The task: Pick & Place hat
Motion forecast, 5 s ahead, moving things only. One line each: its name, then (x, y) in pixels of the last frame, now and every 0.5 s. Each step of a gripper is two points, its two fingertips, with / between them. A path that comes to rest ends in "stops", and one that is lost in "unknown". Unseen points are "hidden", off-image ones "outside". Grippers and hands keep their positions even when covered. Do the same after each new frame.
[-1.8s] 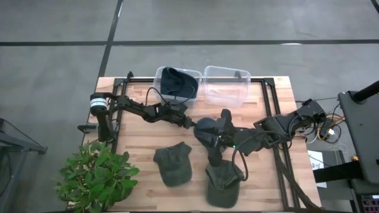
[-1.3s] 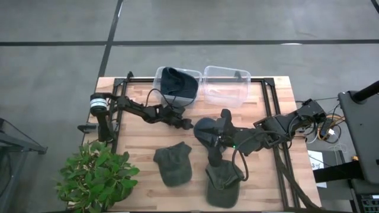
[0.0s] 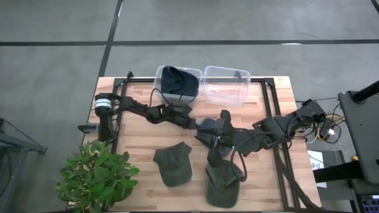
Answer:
blue baseball cap: (214, 136) (208, 125) (195, 103) (178, 82) (162, 70) (160, 68) (157, 67) (150, 59) (146, 48) (147, 58) (174, 62)
robot's left gripper: (201, 128)/(201, 128) (194, 121)/(194, 121) (174, 102)/(174, 102) (158, 86)/(158, 86) (148, 79)/(148, 79) (149, 82)/(149, 82) (148, 82)/(148, 82) (149, 84)/(149, 86) (145, 80)/(147, 85) (143, 91)/(144, 97) (136, 94)/(137, 99)
robot's right gripper: (195, 137)/(197, 131) (196, 133)/(198, 128) (193, 120)/(196, 118) (178, 94)/(182, 94) (166, 78)/(172, 84) (156, 74)/(160, 81) (157, 74)/(160, 80) (159, 77)/(159, 77) (158, 66)/(158, 66) (167, 69)/(167, 69) (194, 65)/(194, 65)

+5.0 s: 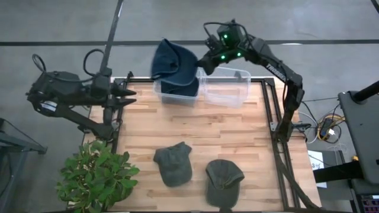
blue baseball cap: (174, 62) (180, 73) (178, 79) stops
dark green baseball cap: (224, 183) (224, 183) (224, 183) (224, 183) (224, 183) (224, 183) (224, 183) (224, 183) (224, 183) (223, 182) (217, 177)
robot's left gripper: (136, 94)/(137, 99) (132, 82)/(134, 87) (132, 79)/(134, 84) (133, 80)/(135, 84) (137, 83)/(139, 88) (143, 88)/(145, 93) (151, 93)/(153, 99) (158, 99)/(160, 104) stops
robot's right gripper: (194, 65)/(194, 65) (198, 71)/(198, 71) (193, 76)/(193, 75) (190, 74)/(195, 68) (186, 96)/(190, 90) (187, 144)/(191, 137) (210, 176)/(219, 170) (230, 196)/(241, 193) (235, 192)/(244, 190) (231, 194)/(237, 193) (231, 193)/(231, 193)

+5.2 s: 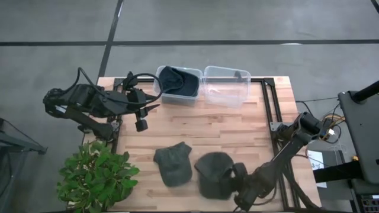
dark green baseball cap: (215, 175) (214, 130) (215, 93) (211, 76) (203, 71) (198, 68) (196, 67) (193, 64) (185, 61) (202, 73) (216, 73)
robot's left gripper: (159, 99)/(160, 105) (159, 99)/(160, 104) (156, 92)/(158, 98) (160, 81)/(162, 86) (160, 82)/(163, 87) (163, 79)/(166, 84) (166, 81)/(166, 81) (163, 79)/(163, 80) (148, 68)/(148, 69) (171, 77)/(171, 77) (193, 74)/(194, 74)
robot's right gripper: (227, 185)/(227, 185) (222, 145)/(222, 145) (212, 109)/(212, 109) (211, 93)/(211, 93) (202, 91)/(202, 91) (195, 87)/(195, 87) (193, 87)/(193, 87) (189, 90)/(190, 90) (179, 109)/(187, 103) (190, 155)/(198, 148) (206, 182)/(213, 174)

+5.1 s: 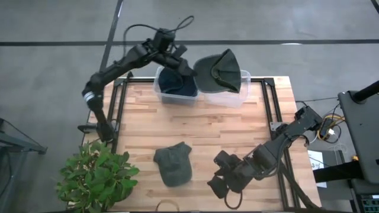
dark green baseball cap: (218, 73) (219, 76) (220, 79) (221, 82) (221, 82) (221, 82) (221, 82) (221, 82) (221, 84) (220, 87) (221, 88)
robot's left gripper: (196, 75)/(197, 75) (206, 75)/(206, 75) (209, 73)/(210, 73) (208, 71)/(211, 69) (206, 65)/(208, 64) (196, 55)/(197, 56) (182, 46)/(181, 49) (178, 45)/(178, 48) stops
robot's right gripper: (208, 184)/(215, 175) (206, 177)/(215, 171) (205, 172)/(213, 168) (205, 171)/(212, 166) (203, 161)/(211, 155) (211, 108)/(216, 106) (212, 84)/(212, 84) (211, 83)/(211, 83) (210, 88)/(210, 88) (211, 87)/(211, 87) (209, 89)/(209, 89)

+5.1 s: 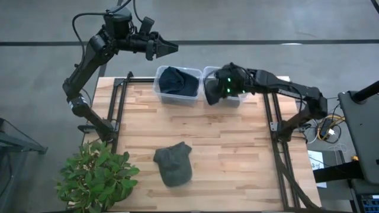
dark green baseball cap: (174, 164) (174, 164) (174, 164) (174, 164) (174, 164) (172, 160) (169, 154) (168, 153) (168, 152) (167, 150) (163, 145)
robot's left gripper: (177, 47)/(177, 49) (176, 51)/(177, 55) (177, 59)/(178, 61) (180, 66)/(181, 69) (180, 70)/(182, 72) stops
robot's right gripper: (207, 93)/(207, 93) (196, 126)/(196, 126) (200, 173)/(200, 173) (177, 203)/(182, 202) (171, 196)/(177, 199) (174, 180)/(179, 183) (177, 174)/(177, 174) (174, 177)/(174, 177) (173, 169)/(179, 172) (172, 168)/(179, 171) (173, 157)/(177, 159)

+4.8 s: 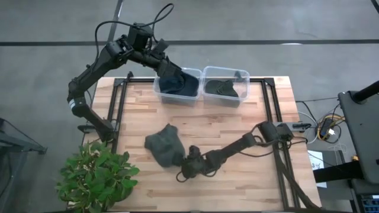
dark green baseball cap: (165, 146) (159, 143) (165, 129) (171, 116) (176, 102) (204, 68) (212, 56) (216, 49) (213, 52) (206, 44) (202, 34)
robot's left gripper: (180, 70)/(182, 73) (180, 70)/(182, 73) (180, 71)/(182, 73) (179, 74)/(180, 74) (172, 62)/(171, 59) (165, 60)/(163, 55) (178, 66)/(179, 61) (193, 62)/(194, 56) (195, 61)/(197, 55) (197, 61)/(197, 60) (191, 45)/(191, 45)
robot's right gripper: (173, 161)/(179, 164) (172, 152)/(173, 152) (170, 146)/(170, 146) (176, 133)/(176, 133) (197, 116)/(197, 116) (213, 88)/(213, 88) (228, 61)/(228, 61) (226, 61)/(226, 61) (222, 67)/(222, 67) (220, 70)/(220, 69) (225, 62)/(233, 56)

